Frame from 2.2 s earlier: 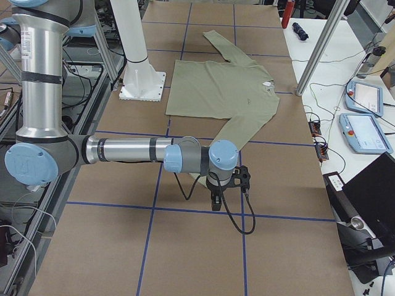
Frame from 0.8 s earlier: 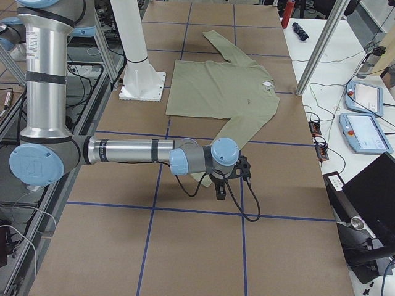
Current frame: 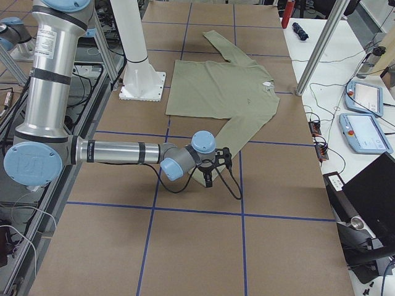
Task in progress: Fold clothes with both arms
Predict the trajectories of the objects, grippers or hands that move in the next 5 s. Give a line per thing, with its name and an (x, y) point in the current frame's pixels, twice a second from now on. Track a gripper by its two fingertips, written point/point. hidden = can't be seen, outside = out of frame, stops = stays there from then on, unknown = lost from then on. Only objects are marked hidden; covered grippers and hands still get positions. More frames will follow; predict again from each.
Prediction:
olive green long-sleeve shirt: (225, 97) (225, 97) (225, 97) (225, 97) (225, 97) (225, 97) (225, 97) (225, 97) (225, 94) (225, 91) (224, 89)
robot's right gripper: (206, 165)/(208, 183) (202, 166)/(204, 183) (199, 169)/(201, 186) (199, 171)/(201, 187) (199, 169)/(201, 185) (199, 171)/(201, 186) (199, 174)/(200, 181) (200, 171)/(200, 172) (211, 153)/(211, 154) (235, 116)/(235, 117) (251, 75)/(251, 76)

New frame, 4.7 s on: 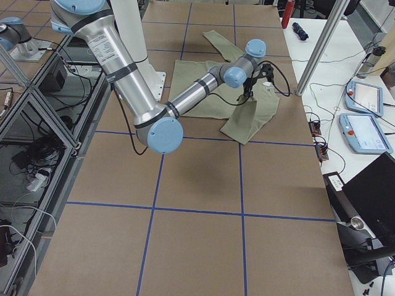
robot's left gripper: (229, 0)/(226, 5) (229, 0)/(226, 5) (228, 1)/(226, 6) (228, 1)/(225, 6) (229, 1)/(227, 6) (230, 1)/(227, 6) (230, 2)/(228, 7) (232, 5)/(230, 10) (224, 18)/(224, 23) (211, 26)/(213, 31) (210, 27)/(213, 33)
robot's right gripper: (243, 100)/(243, 101) (249, 65)/(249, 66) (235, 57)/(235, 57) (224, 52)/(224, 52) (224, 55)/(224, 56) (226, 50)/(226, 51) (222, 40)/(225, 49) (224, 44)/(226, 53) (230, 62)/(230, 70) (226, 86)/(228, 96) (222, 93)/(224, 104)

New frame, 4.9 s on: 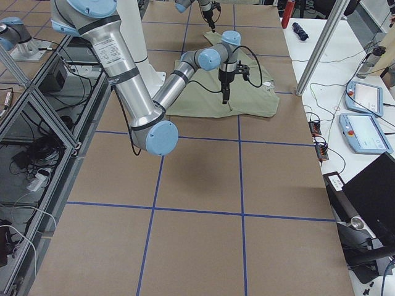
robot's left gripper: (210, 27)/(213, 33) (209, 28)/(213, 34) (208, 29)/(212, 34) (207, 29)/(211, 35) (206, 30)/(210, 35) (206, 32)/(208, 36) (206, 33)/(207, 35) (205, 32)/(205, 33) (209, 37)/(209, 37) (233, 42)/(233, 43) (249, 51)/(249, 51)
robot's right gripper: (222, 93)/(224, 104) (222, 92)/(224, 104) (222, 92)/(223, 103) (222, 91)/(223, 102) (221, 89)/(223, 101) (221, 89)/(223, 101) (221, 89)/(223, 101) (221, 89)/(223, 101) (219, 95)/(220, 107) (215, 110)/(217, 122) (212, 120)/(214, 133)

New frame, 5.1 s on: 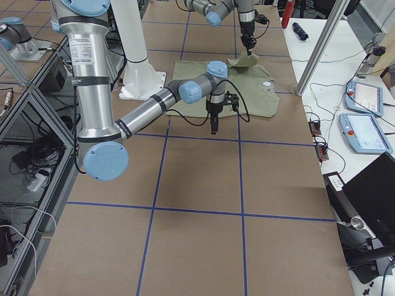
robot's left gripper: (249, 55)/(249, 55) (231, 81)/(231, 81) (225, 89)/(226, 89) (211, 97)/(215, 100) (211, 79)/(214, 83) (207, 57)/(208, 61) (204, 45)/(204, 50) stops
robot's right gripper: (212, 121)/(214, 134) (211, 121)/(212, 135) (212, 121)/(212, 135) (212, 121)/(213, 134) (211, 115)/(211, 128) (196, 104)/(194, 117) (178, 102)/(175, 114) (172, 105)/(170, 116) (172, 107)/(169, 117) (172, 109)/(170, 117) (171, 112)/(171, 114)

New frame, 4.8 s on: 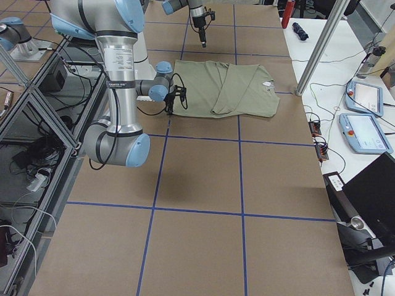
olive green long-sleeve shirt: (221, 90) (221, 90) (222, 89) (223, 89) (223, 89) (223, 89) (223, 89) (223, 89) (223, 88) (221, 86) (212, 86)
robot's left gripper: (204, 44)/(204, 48) (205, 44)/(205, 48) (202, 47)/(202, 53) (185, 54)/(187, 61) (178, 57)/(180, 63) (178, 58)/(180, 64) (179, 60)/(180, 64) (179, 62)/(179, 62) (177, 57)/(177, 57) (168, 46)/(168, 46) (161, 42)/(161, 42)
robot's right gripper: (172, 111)/(170, 115) (171, 111)/(171, 111) (172, 103)/(172, 104) (174, 101)/(174, 101) (176, 100)/(176, 101) (178, 100)/(178, 100) (178, 100)/(178, 100) (178, 100)/(178, 100) (178, 99)/(178, 99) (161, 95)/(161, 95) (154, 88)/(154, 89)

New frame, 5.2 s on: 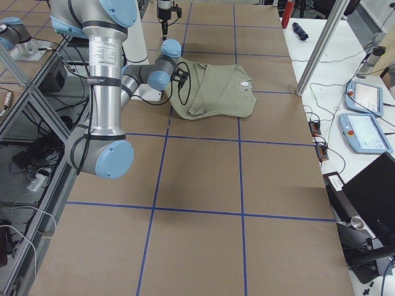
olive green long-sleeve shirt: (209, 86) (216, 85) (222, 85) (224, 86) (226, 87) (227, 88) stops
robot's left gripper: (167, 40)/(167, 40) (191, 40)/(191, 40) (216, 41)/(216, 41) (230, 53)/(230, 53) (237, 55)/(237, 55) (239, 55)/(239, 55) (241, 57)/(241, 57) (243, 55)/(243, 55) (244, 55)/(244, 55) (243, 54)/(244, 56) (241, 49)/(245, 55)
robot's right gripper: (166, 90)/(165, 90) (196, 86)/(196, 87) (223, 86)/(222, 86) (238, 94)/(238, 95) (246, 103)/(245, 103) (248, 106)/(248, 107) (252, 107)/(252, 107) (254, 107)/(254, 108) (254, 106)/(254, 106) (253, 106)/(252, 109) (246, 99)/(242, 112)

